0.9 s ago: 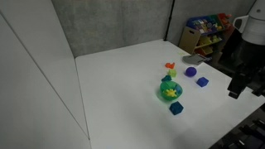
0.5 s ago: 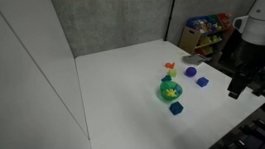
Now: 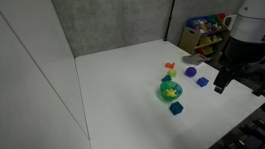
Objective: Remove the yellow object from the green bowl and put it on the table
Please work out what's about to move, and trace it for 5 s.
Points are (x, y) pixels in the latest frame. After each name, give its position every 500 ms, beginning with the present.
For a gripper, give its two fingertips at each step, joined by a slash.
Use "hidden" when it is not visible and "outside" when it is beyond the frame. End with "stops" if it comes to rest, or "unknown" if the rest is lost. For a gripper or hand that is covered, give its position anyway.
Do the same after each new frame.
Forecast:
yellow spiky toy: (171, 93) (171, 93) (171, 93) (171, 93) (171, 93) (171, 93) (171, 93) (171, 93) (171, 93) (170, 91) (169, 83)
gripper: (233, 78)/(219, 91) (206, 75)/(192, 83) (189, 73)/(177, 79) (184, 80)/(171, 85) (178, 84)/(166, 89) (177, 86)/(165, 90) (174, 88)/(167, 91) (175, 89)/(167, 92) (173, 90)/(171, 91) (172, 86)/(170, 87) (171, 79)/(169, 79)

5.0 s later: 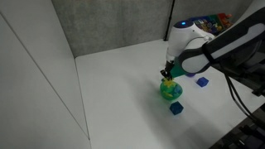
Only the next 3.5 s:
yellow spiky toy: (169, 83) (177, 77) (190, 76) (197, 88) (192, 83) stops
gripper: (171, 79)/(169, 79) (177, 73)/(175, 73) (192, 72)/(190, 72) (204, 78)/(200, 79) (207, 74)/(195, 77) (206, 69)/(192, 74) (213, 68)/(201, 73) (233, 57)/(220, 62)

